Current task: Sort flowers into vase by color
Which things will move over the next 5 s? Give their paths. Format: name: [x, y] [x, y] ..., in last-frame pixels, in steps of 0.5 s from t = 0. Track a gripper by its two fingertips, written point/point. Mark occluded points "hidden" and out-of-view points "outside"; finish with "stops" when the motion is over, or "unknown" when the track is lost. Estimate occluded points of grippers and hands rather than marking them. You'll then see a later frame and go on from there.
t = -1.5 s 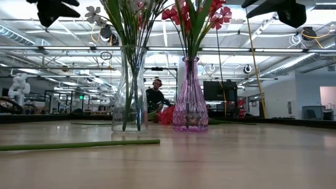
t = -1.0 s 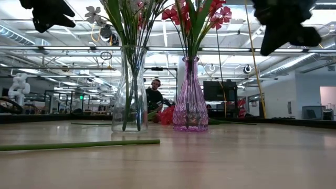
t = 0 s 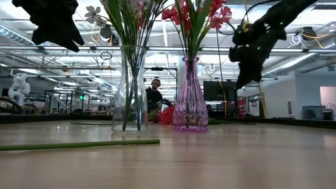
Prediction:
red ruffled flower: [195, 117] [195, 117] [195, 117] [196, 117] [202, 115] [223, 100] [236, 50] [244, 11] [233, 15] [212, 13] [202, 14]
robot's left gripper: [79, 50]/[83, 44] [79, 50]/[84, 44] [81, 50]/[86, 43] [82, 51]/[87, 44] [80, 52]/[85, 46] [73, 55]/[76, 48] [68, 57]/[69, 51] stops
robot's right gripper: [236, 88]/[236, 88] [229, 108]/[229, 108] [218, 107]/[215, 107] [215, 123]/[211, 121] [220, 129]/[220, 129] [242, 102]/[242, 102] [259, 61]/[259, 61] [239, 2]/[239, 2] outside outside outside

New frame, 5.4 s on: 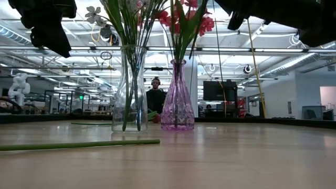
purple glass vase: [178, 97] [178, 97] [179, 97] [187, 96] [194, 96] [196, 96] [196, 96] [200, 96] [206, 97] [211, 97] [211, 97]
red ruffled flower: [201, 16] [196, 13] [192, 15] [190, 23] [191, 32] [193, 38] [194, 41] [198, 43] [204, 45] [209, 46] [209, 46]
robot's right gripper: outside outside outside [187, 7]/[187, 7] [186, 33]/[186, 33] [188, 46]/[188, 46] [189, 45]/[189, 47] [191, 51]/[191, 55] [206, 42]/[205, 46] [210, 46]/[209, 51] [231, 45]/[229, 50]

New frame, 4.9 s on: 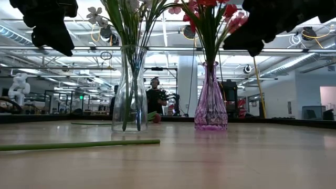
pinkish-red tulip: [126, 120] [126, 120] [126, 120] [126, 120] [126, 120] [121, 107] [110, 75] [99, 43] [92, 24] hidden hidden
robot's left gripper: [72, 55]/[73, 48] [76, 62]/[78, 57] [65, 74]/[70, 72] [83, 89]/[92, 87] [123, 107]/[130, 104] [134, 124]/[140, 124] [117, 120]/[117, 120] [105, 68]/[105, 68] outside outside outside
robot's right gripper: [223, 42]/[222, 47] [272, 69]/[273, 75] [276, 75]/[278, 80] [267, 69]/[269, 75] [263, 66]/[264, 72] [263, 66]/[265, 72] [262, 65]/[264, 71] [261, 66]/[264, 72] [271, 76]/[274, 81] [307, 92]/[307, 92] [311, 68]/[311, 68]

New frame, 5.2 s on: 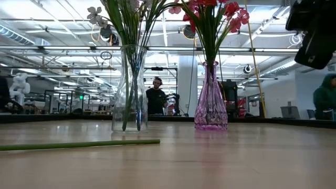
pinkish-red tulip: hidden hidden [246, 6] [246, 6] [249, 8] [261, 11] [278, 14] [283, 22] [280, 32] [258, 26] [236, 21]
robot's right gripper: [309, 56]/[309, 56] outside outside outside outside outside outside outside outside outside outside

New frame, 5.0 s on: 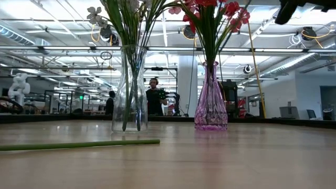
purple glass vase: [211, 97] [211, 97] [212, 97] [219, 97] [218, 97] [214, 97] stops
pinkish-red tulip: [236, 21] [228, 24] [220, 30] [219, 43] [218, 45] [217, 41] stops
robot's right gripper: outside outside [222, 1]/[222, 1] [214, 37]/[214, 37] [212, 38]/[213, 40] [216, 26]/[216, 31] [222, 14]/[222, 22] [248, 5]/[244, 16] [289, 37]/[284, 47] [295, 57]/[293, 62] [294, 58]/[291, 62]

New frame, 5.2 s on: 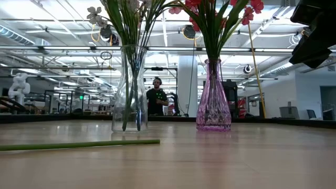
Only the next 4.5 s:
robot's right gripper: [295, 57]/[291, 62] [302, 57]/[298, 62] [307, 38]/[301, 47] [330, 2]/[328, 3] outside outside outside outside outside outside

